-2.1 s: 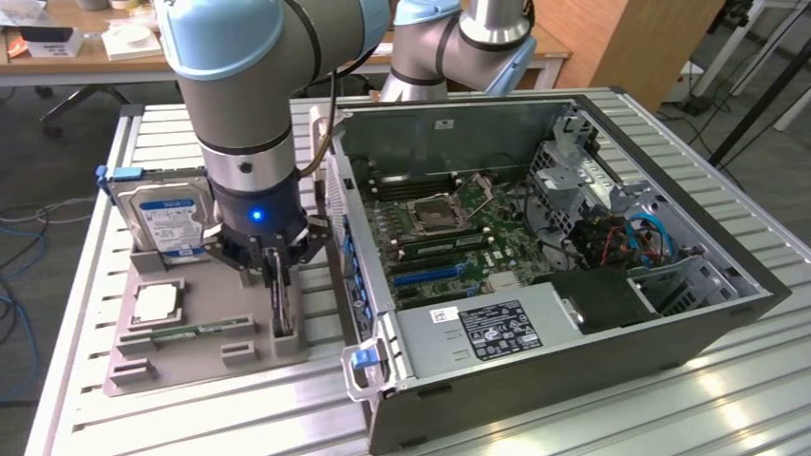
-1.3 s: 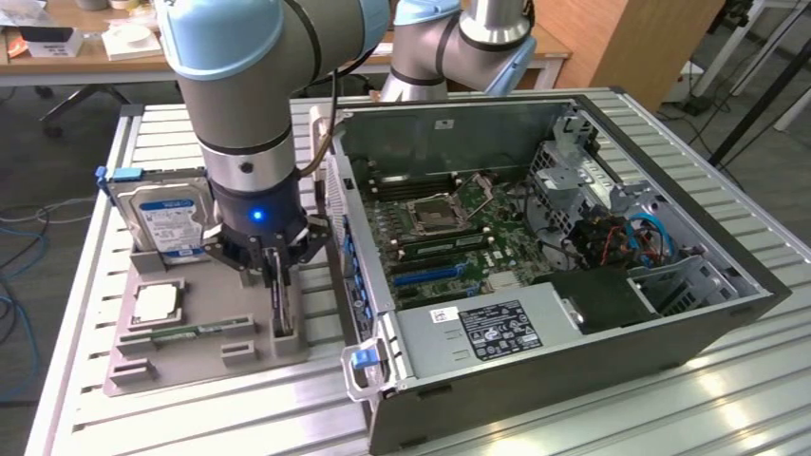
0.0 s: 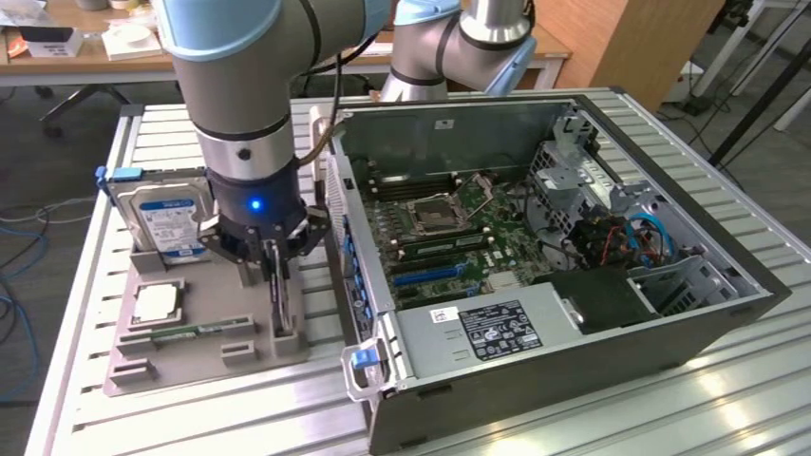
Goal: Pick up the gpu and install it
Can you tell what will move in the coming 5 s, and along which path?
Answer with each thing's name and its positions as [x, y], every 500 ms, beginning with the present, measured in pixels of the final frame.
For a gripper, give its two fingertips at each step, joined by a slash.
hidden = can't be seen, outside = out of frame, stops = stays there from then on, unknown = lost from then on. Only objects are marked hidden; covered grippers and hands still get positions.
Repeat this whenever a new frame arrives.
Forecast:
graphics card with black fan: [278, 281] [275, 273] [274, 265] [272, 256] [270, 246] [268, 237] [266, 225] [265, 212] [262, 195] [259, 178] [257, 162]
gripper: [285, 275]/[271, 277] [284, 267]/[269, 269] [282, 259]/[267, 261] [281, 250]/[266, 252] [280, 243]/[264, 245] [278, 234]/[262, 236] [277, 223]/[260, 225] [274, 210]/[257, 212] [272, 194]/[254, 196] [269, 177]/[251, 178] [266, 159]/[247, 161]

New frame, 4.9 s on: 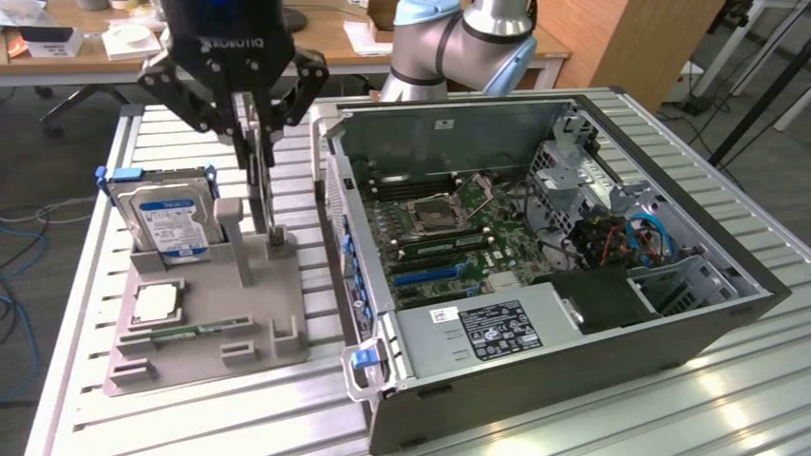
graphics card with black fan: [257, 165] [255, 152] [252, 139] [250, 127] [262, 123] [278, 122] [302, 120] [328, 119] [354, 118] [381, 115] [406, 114]
gripper: [267, 162]/[248, 164] [264, 145]/[244, 146] [261, 128]/[241, 129] [260, 121]/[239, 122] [265, 120]/[244, 122] [282, 119]/[262, 121] [305, 118]/[285, 119] [330, 116]/[311, 117] [355, 115]/[336, 116] [380, 113]/[362, 114] [404, 111]/[386, 113]

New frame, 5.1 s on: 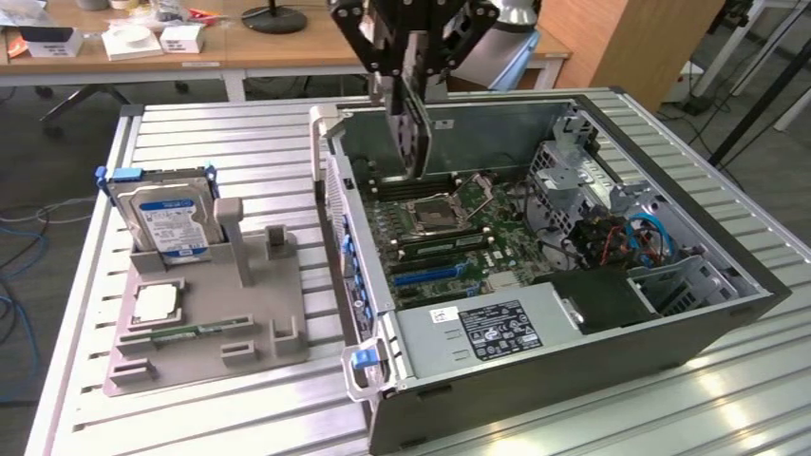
graphics card with black fan: [411, 114] [434, 112] [456, 111] [476, 110] [495, 109] [509, 108] [518, 108] stops
gripper: [409, 111]/[391, 112] [431, 110]/[414, 111] [453, 108]/[437, 109] [474, 107]/[458, 108] [493, 106]/[477, 107] [509, 105]/[494, 106] [520, 104]/[505, 105] [525, 104]/[510, 105] stops

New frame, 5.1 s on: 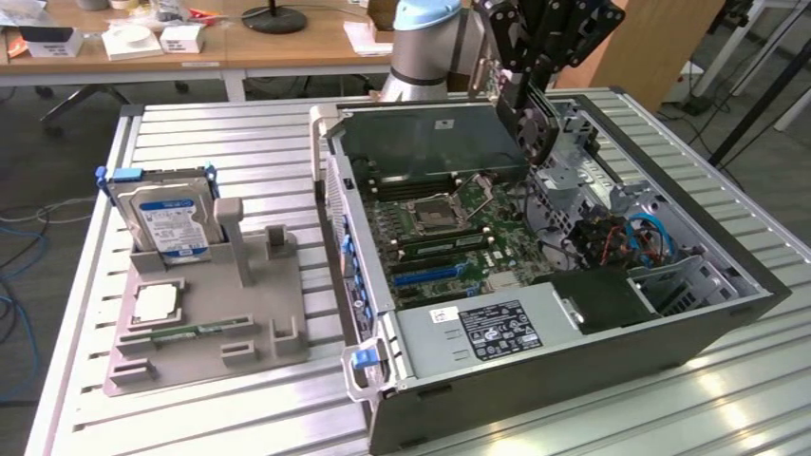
graphics card with black fan: [523, 108] [522, 107] [519, 106] [516, 105] [512, 104] [508, 104] [506, 103] [504, 103] stops

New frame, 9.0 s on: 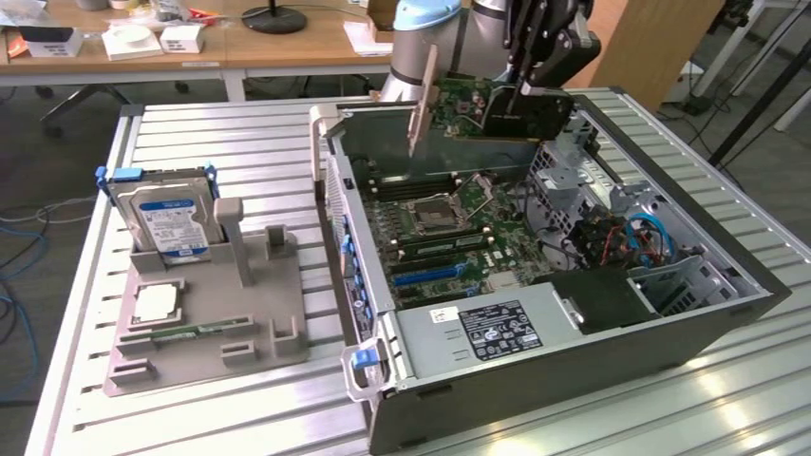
graphics card with black fan: [490, 110] [490, 112] [490, 113] [490, 115] [490, 117] [488, 120] [486, 123] [485, 127] [484, 130] [482, 134] [481, 138]
gripper: [509, 104]/[515, 114] [508, 105]/[515, 114] [508, 106]/[515, 115] [508, 108]/[515, 117] [508, 109]/[515, 119] [505, 113]/[512, 122] [503, 117]/[510, 127] [502, 120]/[509, 130] [502, 121]/[509, 131] [500, 127]/[507, 136] [498, 132]/[505, 141]

